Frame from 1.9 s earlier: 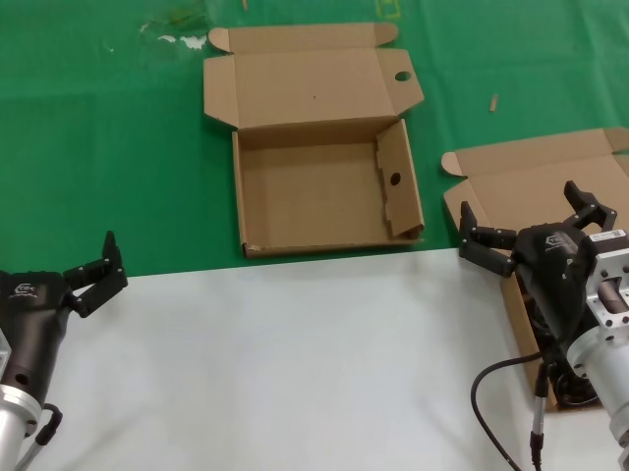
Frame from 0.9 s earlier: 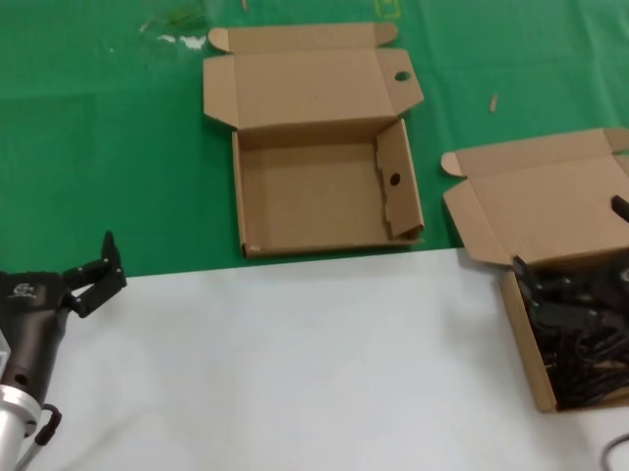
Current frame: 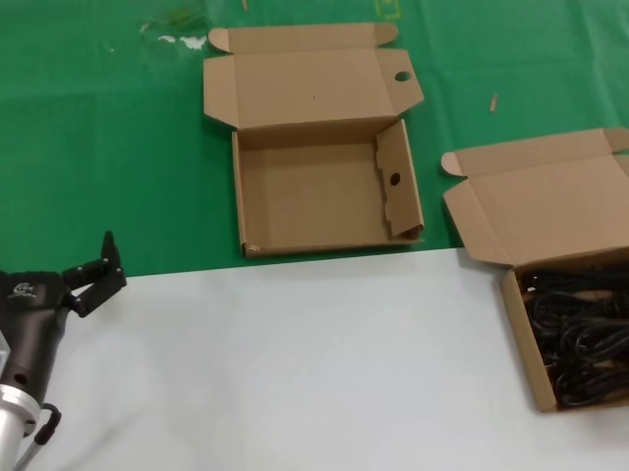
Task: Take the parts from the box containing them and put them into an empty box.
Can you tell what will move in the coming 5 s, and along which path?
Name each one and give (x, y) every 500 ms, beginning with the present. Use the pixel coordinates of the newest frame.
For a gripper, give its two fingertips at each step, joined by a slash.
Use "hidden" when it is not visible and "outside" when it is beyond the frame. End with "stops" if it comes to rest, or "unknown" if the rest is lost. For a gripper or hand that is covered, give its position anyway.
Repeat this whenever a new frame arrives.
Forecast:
bundled black power cable: (615, 339) (615, 339) (615, 339) (615, 330) (615, 298) (543, 193) (348, 203) (343, 181) (321, 184) stops
right gripper: outside outside outside outside outside (539, 198)/(543, 178) (349, 206)/(349, 186) (343, 184)/(342, 165) (341, 196)/(342, 157) (348, 214)/(347, 141) (356, 225)/(355, 132)

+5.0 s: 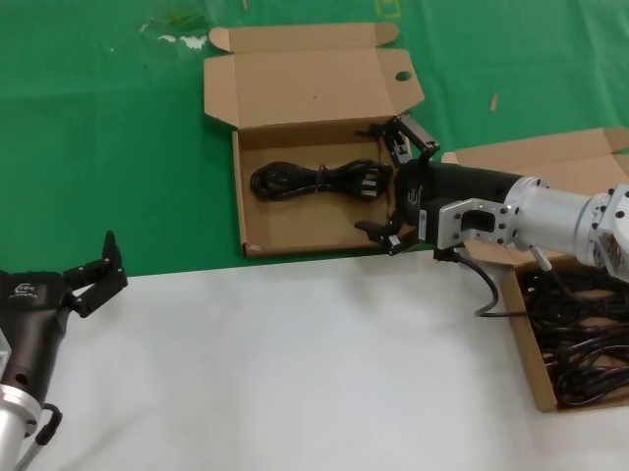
right gripper: (356, 225)/(355, 132) (359, 228)/(359, 130) (352, 226)/(366, 127) (353, 217)/(395, 124) (374, 210)/(439, 133) (407, 204)/(493, 149) (433, 201)/(532, 162) (447, 202)/(548, 171) (461, 203)/(565, 179) (467, 203)/(572, 183) (467, 203)/(572, 183)

